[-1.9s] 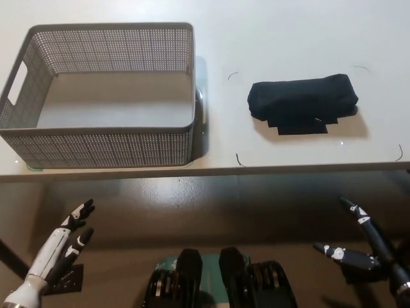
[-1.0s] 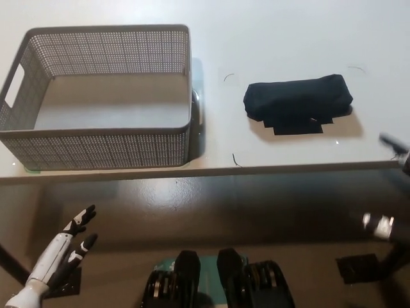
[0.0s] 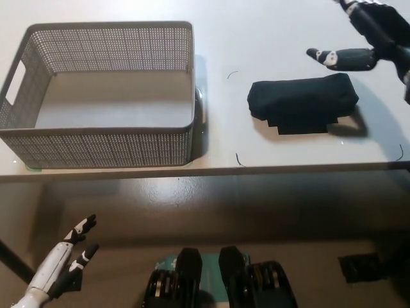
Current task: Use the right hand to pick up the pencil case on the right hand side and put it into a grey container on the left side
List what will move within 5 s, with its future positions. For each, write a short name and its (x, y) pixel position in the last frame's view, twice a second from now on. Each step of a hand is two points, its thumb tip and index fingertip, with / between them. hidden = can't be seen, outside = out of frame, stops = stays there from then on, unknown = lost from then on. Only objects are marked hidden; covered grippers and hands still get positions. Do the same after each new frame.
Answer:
black pencil case: (302, 99) (302, 99) (302, 99) (302, 99) (302, 99) (302, 99) (301, 99) (297, 99) (296, 100) (296, 100) (296, 89)
left hand: (97, 246)/(94, 216) (98, 246)/(95, 215) (99, 246)/(97, 214) (101, 246)/(99, 213) (102, 243)/(101, 210) (103, 241)/(102, 208) (103, 240)/(103, 206) (104, 239)/(103, 205) (104, 237)/(104, 202) (104, 234)/(103, 200) (104, 233)/(103, 199)
right hand: (307, 52)/(328, 0) (295, 63)/(304, 14) (281, 71)/(285, 35) (271, 83)/(274, 49) (280, 91)/(280, 61) (288, 103)/(287, 75) (287, 115)/(288, 85) (278, 116)/(280, 86) (274, 113)/(277, 85) (272, 101)/(279, 78) (275, 75)/(285, 58)

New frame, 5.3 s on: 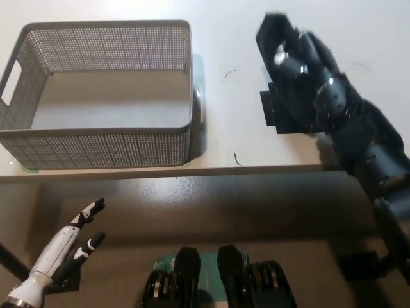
black pencil case: (294, 72) (244, 17) (148, 18) (122, 41) (116, 67) (124, 96) stops
left hand: (104, 234)/(103, 199) (103, 239)/(102, 205) (104, 242)/(102, 208) (107, 242)/(107, 207) (112, 241)/(113, 205) (111, 241)/(112, 205) (113, 242)/(113, 206) (114, 244)/(114, 208) (115, 246)/(115, 211) (113, 249)/(112, 215) (108, 250)/(106, 216)
right hand: (280, 47)/(293, 32) (241, 5)/(255, 2) (141, 0)/(151, 0) (113, 14)/(119, 0) (107, 31)/(110, 0) (100, 75)/(111, 16) (102, 53)/(128, 3) (150, 65)/(179, 12) (212, 90)/(243, 29) (279, 136)/(320, 78) (309, 214)/(348, 171)

